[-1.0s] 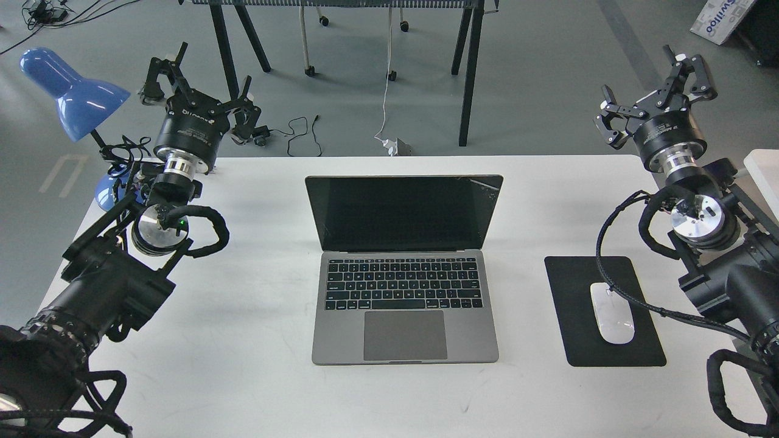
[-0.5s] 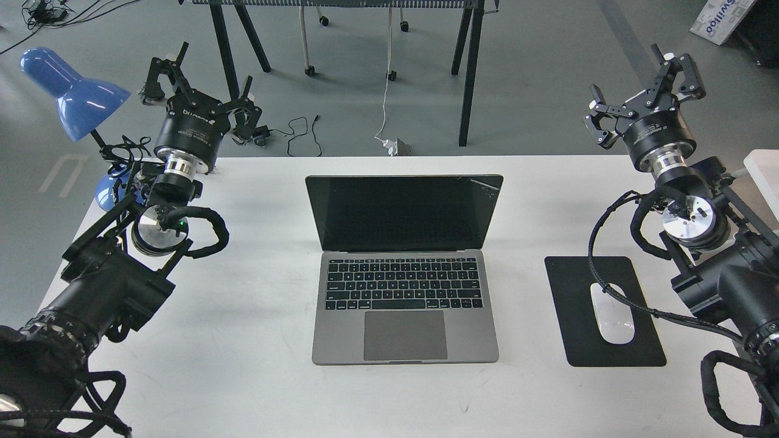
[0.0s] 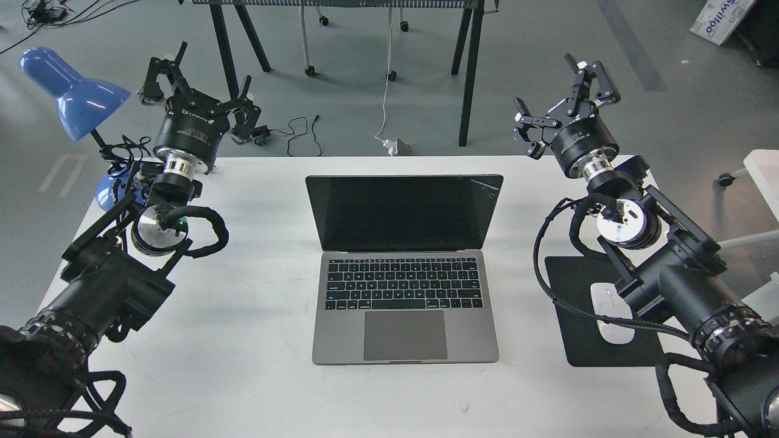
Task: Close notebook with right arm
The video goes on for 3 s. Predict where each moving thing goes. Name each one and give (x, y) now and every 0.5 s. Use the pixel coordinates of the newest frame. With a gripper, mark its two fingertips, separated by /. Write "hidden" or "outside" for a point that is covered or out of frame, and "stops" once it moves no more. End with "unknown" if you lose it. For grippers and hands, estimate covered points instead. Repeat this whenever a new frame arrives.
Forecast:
grey laptop: (404, 269) (404, 275) (405, 297) (405, 306) stops
robot's right gripper: (567, 58)/(520, 98) (503, 82)/(464, 127) (495, 127)/(460, 173) (480, 198)/(453, 244) (455, 261)/(442, 307) (468, 264)/(457, 309) (501, 174)/(472, 220)

